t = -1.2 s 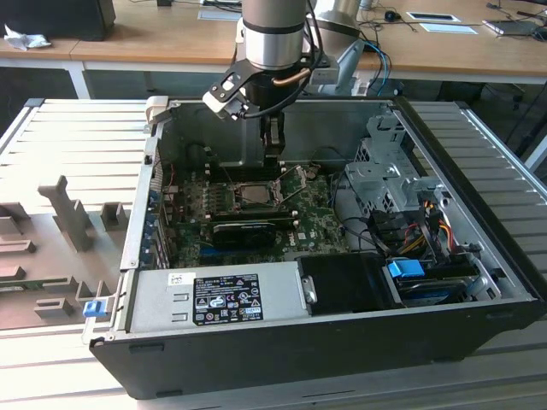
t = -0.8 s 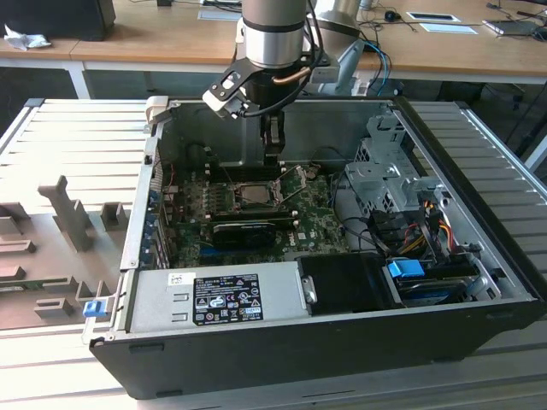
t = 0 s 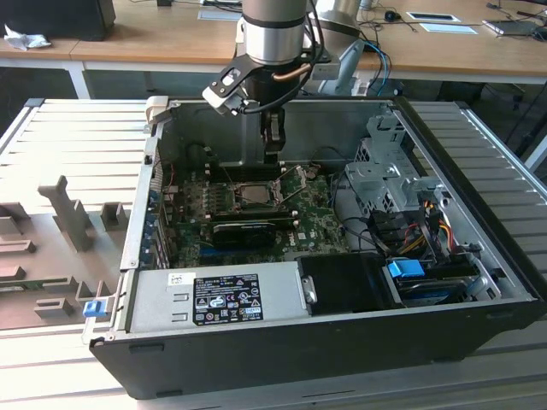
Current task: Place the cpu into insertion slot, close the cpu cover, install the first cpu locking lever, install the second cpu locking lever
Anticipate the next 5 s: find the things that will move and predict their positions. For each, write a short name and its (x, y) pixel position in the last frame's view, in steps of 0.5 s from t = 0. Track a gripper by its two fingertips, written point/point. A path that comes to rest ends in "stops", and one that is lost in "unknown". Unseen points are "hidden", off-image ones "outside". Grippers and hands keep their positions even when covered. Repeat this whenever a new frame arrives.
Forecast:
gripper: (271, 168)/(271, 168) (272, 168)/(272, 168) (273, 168)/(273, 168) (274, 168)/(274, 167) (274, 168)/(274, 167) (275, 168)/(274, 167) (275, 167)/(275, 167) (275, 167)/(275, 167) (276, 167)/(276, 166) (289, 168)/(289, 167) (291, 171)/(291, 171)

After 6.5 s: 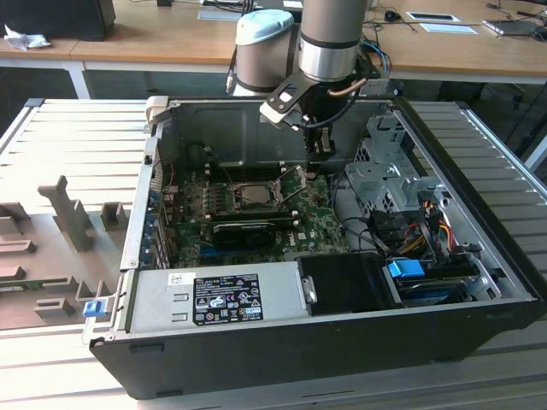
metal CPU socket cover: (290, 184) (289, 183) (289, 183) (288, 182) (286, 182) (284, 181) (282, 181) (279, 180) (276, 180) (265, 188) (256, 194)
gripper: (315, 176)/(315, 176) (319, 182)/(319, 181) (315, 183)/(315, 182) (311, 182)/(311, 182) (303, 182)/(303, 182) (301, 182)/(301, 182) (299, 182)/(299, 182) (296, 182)/(296, 182) (290, 182)/(290, 182) (285, 183)/(285, 183) (280, 186)/(280, 185)

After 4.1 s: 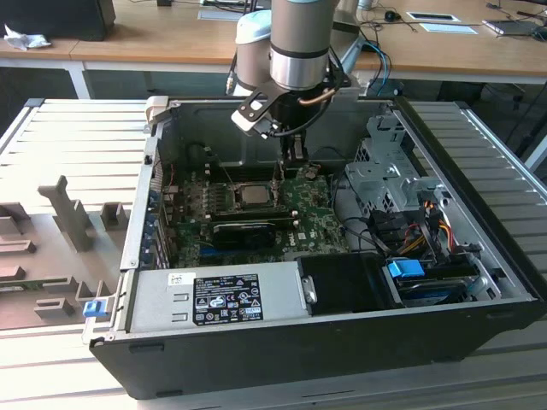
metal CPU socket cover: (276, 180) (262, 190) (256, 194) stops
gripper: (290, 182)/(290, 182) (284, 183)/(284, 183) (279, 186)/(279, 186) (271, 187)/(271, 187) (269, 187)/(269, 187) (268, 187)/(268, 187) stops

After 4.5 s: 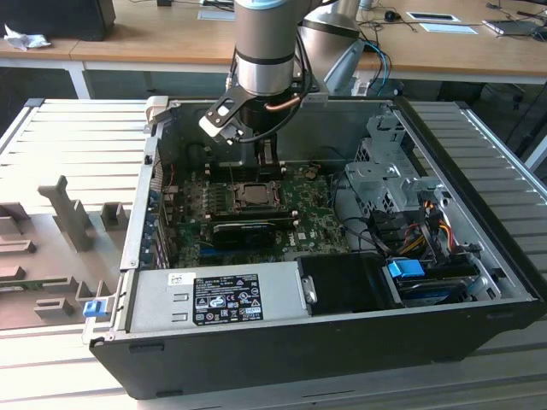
gripper: (265, 187)/(265, 187) (264, 187)/(264, 187) (262, 187)/(262, 187) (260, 187)/(260, 187) (259, 187)/(259, 187) (258, 187)/(258, 187) (258, 184)/(258, 184) (258, 175)/(258, 175) (258, 167)/(258, 167) stops

